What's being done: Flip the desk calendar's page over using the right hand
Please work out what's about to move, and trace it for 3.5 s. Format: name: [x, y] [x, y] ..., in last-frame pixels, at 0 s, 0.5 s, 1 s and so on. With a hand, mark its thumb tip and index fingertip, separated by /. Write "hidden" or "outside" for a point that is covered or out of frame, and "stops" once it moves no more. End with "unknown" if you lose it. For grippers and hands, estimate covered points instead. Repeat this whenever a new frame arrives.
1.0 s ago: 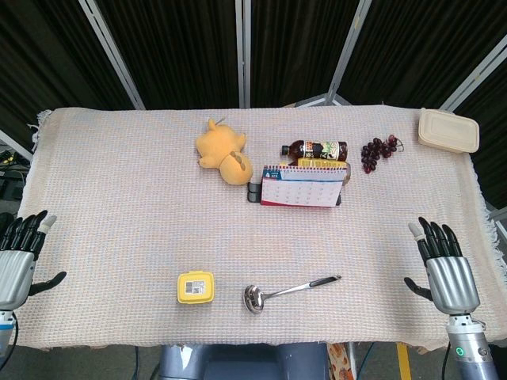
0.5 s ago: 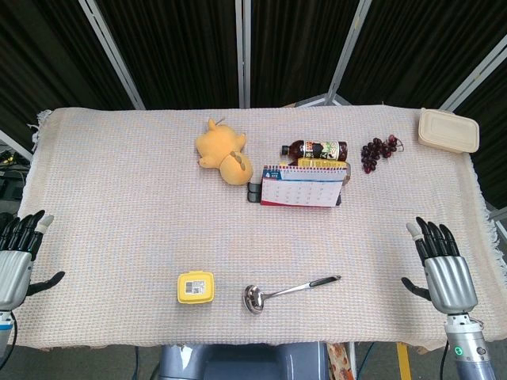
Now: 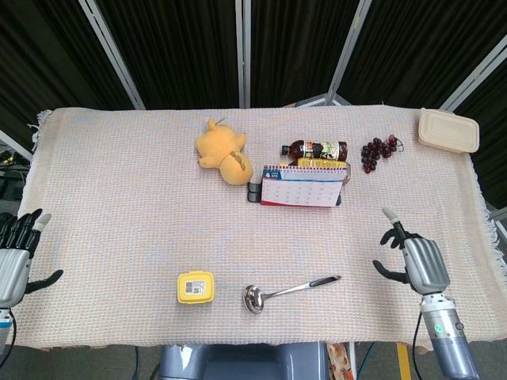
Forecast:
spiral desk calendar: [303, 186] [303, 186] [303, 186] [303, 186] [301, 185] [297, 186] [300, 167] [299, 166]
right robot hand: [374, 261]/[384, 209] [331, 244]/[334, 207] [322, 247]/[327, 206] [326, 244]/[332, 203] [320, 239]/[327, 198] [305, 230]/[308, 192] [322, 186]/[319, 161] [314, 186]/[323, 146]

